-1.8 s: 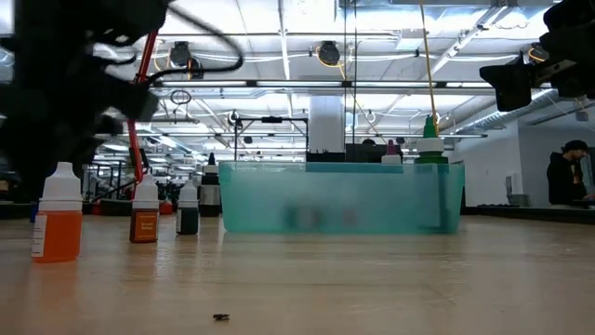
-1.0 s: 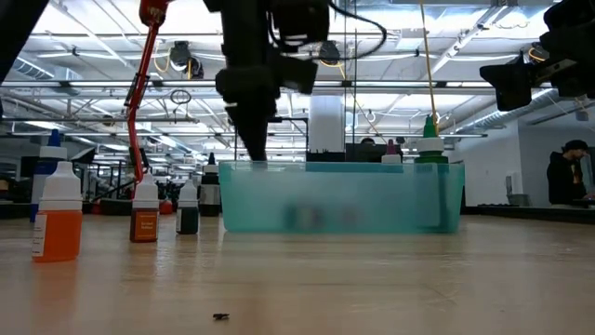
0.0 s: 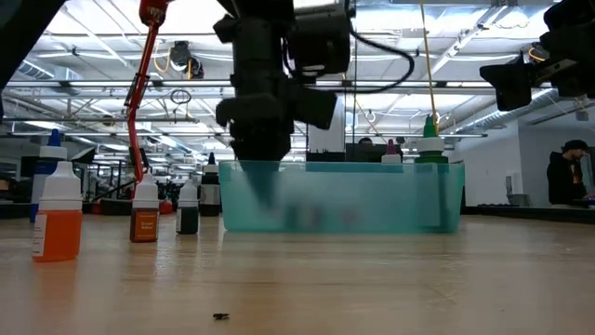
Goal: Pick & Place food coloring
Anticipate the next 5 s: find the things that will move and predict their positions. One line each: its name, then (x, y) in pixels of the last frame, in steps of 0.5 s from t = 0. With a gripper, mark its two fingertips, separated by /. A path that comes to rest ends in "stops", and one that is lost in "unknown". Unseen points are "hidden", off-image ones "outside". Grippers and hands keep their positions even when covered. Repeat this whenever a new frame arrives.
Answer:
small black bottle with white cap: (188, 209) (188, 209) (188, 209) (188, 209) (188, 209) (188, 209) (188, 209) (188, 209) (186, 201) (182, 181) (177, 161)
robot's left gripper: (266, 206)/(264, 206) (267, 212)/(263, 213) (259, 197)/(253, 197) (241, 84)/(233, 70) (194, 154)/(181, 151) (203, 185)/(192, 185) (199, 208)/(187, 209) (201, 219)/(189, 223) (197, 221)/(184, 224) (198, 221)/(184, 224) (193, 220)/(187, 222)

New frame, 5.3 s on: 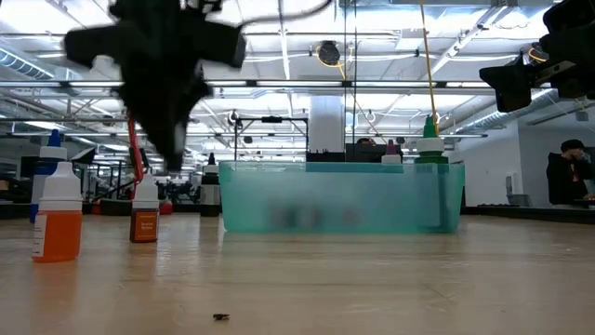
small black bottle with white cap: (175, 149) (268, 110) hidden hidden hidden hidden hidden hidden hidden hidden hidden
robot's left gripper: (183, 162)/(177, 162) (273, 120)/(272, 119) (278, 204)/(277, 205) (283, 206)/(282, 209) (250, 120)/(250, 111) (181, 108)/(147, 101) (173, 179)/(141, 181) (175, 190)/(142, 190) (168, 223)/(133, 232) (175, 213)/(140, 221) (151, 215)/(130, 218)

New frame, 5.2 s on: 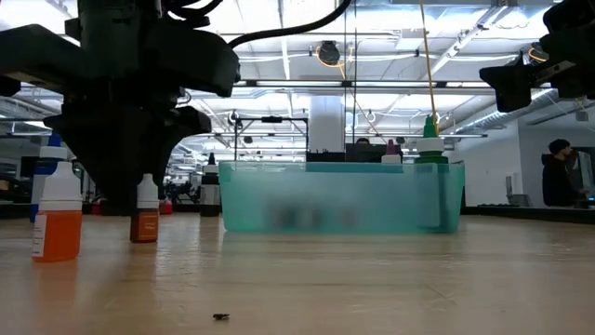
small brown bottle with orange label: (145, 210) (150, 211) (156, 211) (167, 187) (182, 146) (192, 121) hidden hidden hidden hidden hidden
robot's left gripper: (147, 216)/(128, 219) (148, 216)/(135, 217) (162, 214)/(137, 217) (169, 213)/(146, 216) (178, 212)/(168, 213) (256, 76)/(252, 75) (270, 161)/(268, 160) (264, 192)/(262, 192) (270, 179)/(268, 177) (226, 106)/(214, 91) (109, 91)/(47, 80)

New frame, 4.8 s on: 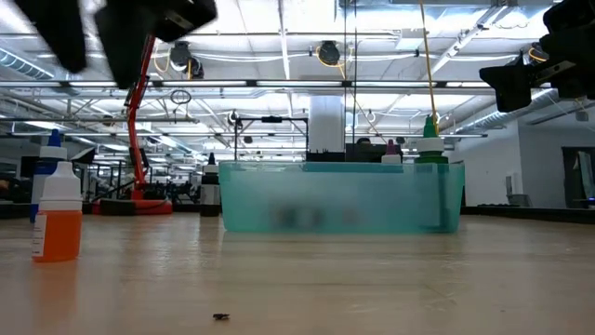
orange bottle with white cap: (59, 215) (59, 215) (59, 215) (59, 215) (59, 215) (59, 215) (97, 180) (185, 128) (263, 129) (265, 171) (262, 179)
robot's left gripper: (135, 93)/(92, 81) (123, 149)/(47, 143) (107, 197)/(31, 198) (103, 203)/(35, 206) (91, 234)/(21, 242) (91, 228)/(28, 235) (91, 228)/(54, 232) (236, 78)/(229, 78) (265, 148)/(262, 148) (277, 175)/(275, 175) (269, 190)/(266, 190)

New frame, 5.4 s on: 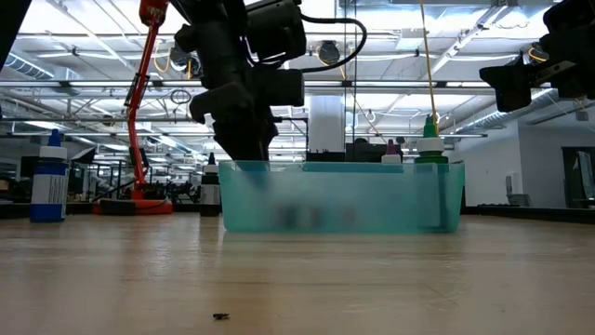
orange bottle with white cap: (259, 184) (259, 184) (259, 184) (259, 184) (262, 197) (265, 210) stops
robot's left gripper: (271, 189)/(268, 189) (270, 189)/(268, 189) (270, 190)/(268, 190) (270, 190)/(267, 190) (266, 209)/(264, 210) (269, 214)/(266, 215) (270, 214)/(264, 217) (279, 196)/(275, 196) (272, 138)/(267, 132) outside (170, 72)/(163, 57)

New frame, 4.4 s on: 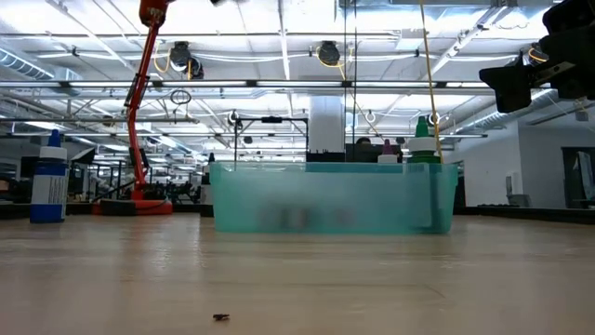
blue food coloring bottle: (50, 181) (50, 181) (50, 181) (49, 181) (42, 181) (37, 180) (35, 180) (46, 181) (54, 181) (142, 128) (259, 83)
robot's left gripper: (249, 2)/outside (191, 44)/(183, 27) (87, 135)/(92, 127) (68, 160)/(76, 160) (57, 174)/(57, 178) (35, 168)/(33, 174) (43, 170)/(44, 175) (45, 171)/(46, 177) (45, 172)/(44, 176) (153, 141)/(150, 139) (280, 59)/(281, 55)

